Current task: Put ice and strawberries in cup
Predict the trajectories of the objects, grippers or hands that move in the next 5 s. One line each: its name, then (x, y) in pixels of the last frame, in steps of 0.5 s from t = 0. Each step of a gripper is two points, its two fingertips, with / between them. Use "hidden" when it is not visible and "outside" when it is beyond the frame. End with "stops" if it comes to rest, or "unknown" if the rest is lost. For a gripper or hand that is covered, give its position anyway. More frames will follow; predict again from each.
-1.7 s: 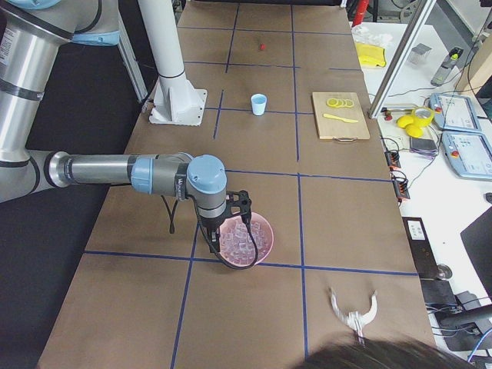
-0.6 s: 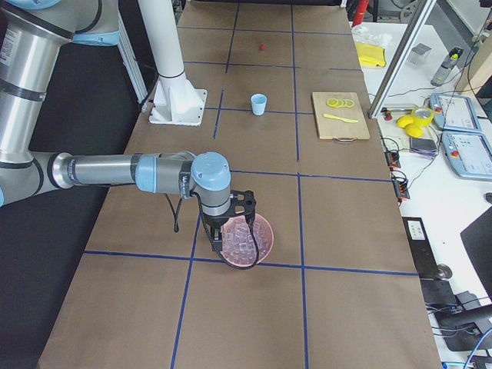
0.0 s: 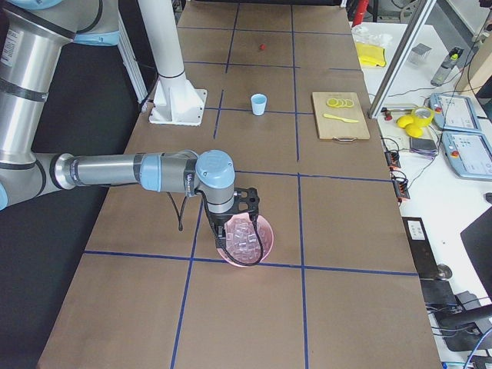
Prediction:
clear ice cube: (234, 239) (234, 239) (234, 239) (234, 239) (234, 239) (234, 239) (234, 239) (234, 239) (235, 237) (236, 231) (241, 184)
left black gripper: (220, 248)/(221, 238) (224, 244)/(228, 236) (229, 241)/(234, 235) (230, 240)/(237, 235) (228, 242)/(236, 238) (229, 243)/(236, 238) (231, 243)/(237, 238) (232, 241)/(237, 238) (233, 238)/(237, 236) (235, 232)/(238, 231) (239, 185)/(243, 183)

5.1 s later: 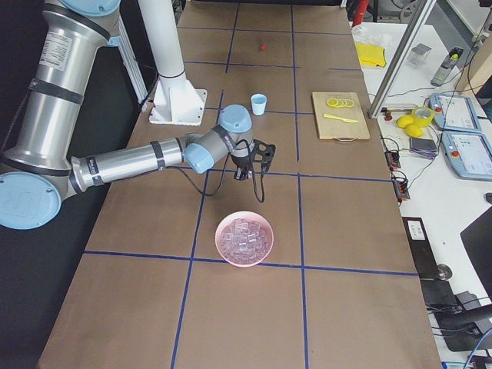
clear ice cube: (241, 179) (247, 151) (252, 123) (257, 95) hidden hidden hidden hidden hidden hidden hidden
left black gripper: (239, 180)/(244, 178) (245, 152)/(249, 150) (250, 124)/(254, 123) (256, 96)/(259, 95) (255, 94)/(260, 93) (254, 96)/(260, 95) (252, 97)/(260, 96) (254, 117)/(261, 114) (257, 140)/(262, 135) (254, 184)/(256, 178) (250, 226)/(250, 220)

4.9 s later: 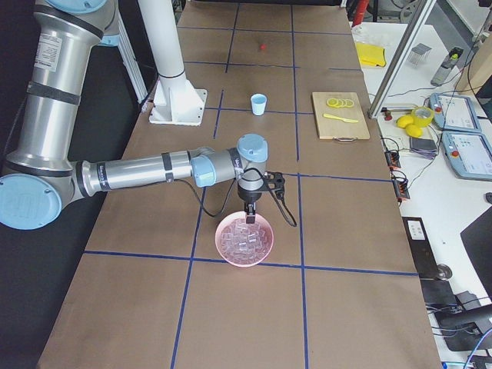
clear ice cube: (244, 248) (244, 248) (244, 248) (244, 248) (244, 248) (244, 248) (244, 246) (245, 233) (246, 184) (246, 134) (250, 110)
left black gripper: (251, 223)/(251, 217) (249, 239)/(249, 232) (247, 255)/(247, 248) (246, 254)/(246, 247) (246, 253)/(246, 247) (245, 252)/(245, 247) (244, 250)/(245, 245) (245, 235)/(246, 232) (245, 185)/(247, 183) (245, 135)/(247, 133) (248, 110)/(251, 109)

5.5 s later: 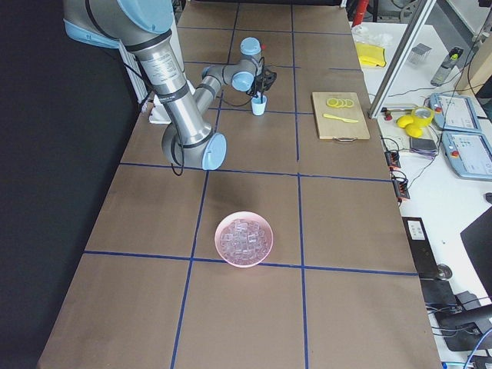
left black gripper: (252, 96)/(256, 95) (252, 97)/(257, 96) (253, 97)/(258, 96) (253, 104)/(260, 102) (252, 142)/(256, 138) (250, 180)/(252, 175) (249, 215)/(249, 208) (251, 228)/(251, 221) (252, 240)/(252, 233) (253, 246)/(253, 239) (254, 248)/(254, 241)

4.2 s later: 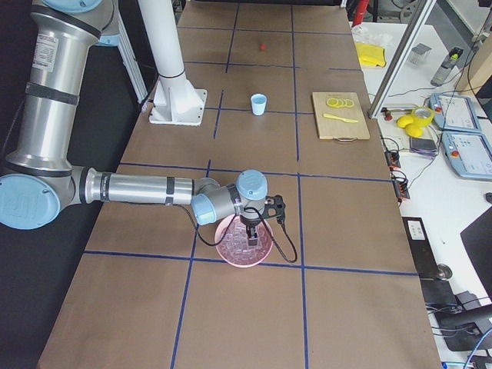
clear ice cube: (254, 246) (254, 246) (254, 246) (254, 246) (254, 246) (254, 238) (255, 204) (257, 169) (257, 122) (258, 96) (257, 91)
left black gripper: (253, 245)/(253, 238) (253, 247)/(253, 240) (254, 249)/(254, 242) (254, 250)/(254, 244) (254, 250)/(254, 245) (253, 241)/(254, 237) (254, 205)/(256, 203) (255, 170)/(258, 168) (256, 122)/(259, 121) (256, 96)/(260, 95) (255, 91)/(259, 90)

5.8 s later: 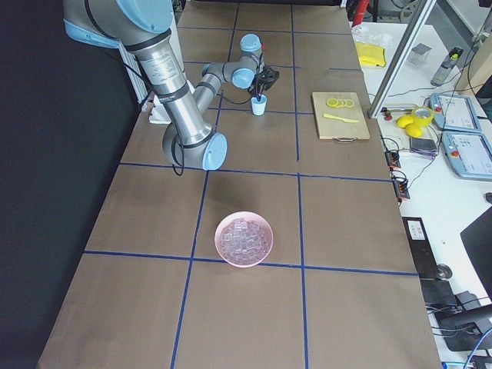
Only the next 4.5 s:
left black gripper: (253, 95)/(257, 94) (251, 95)/(257, 94) (251, 115)/(258, 113) (252, 140)/(258, 137) (251, 176)/(254, 170) (250, 185)/(253, 179) stops
right black gripper: outside outside outside (257, 16)/(257, 13) (259, 35)/(260, 31) (261, 42)/(262, 39) (262, 46)/(263, 43) (263, 49)/(264, 46) stops

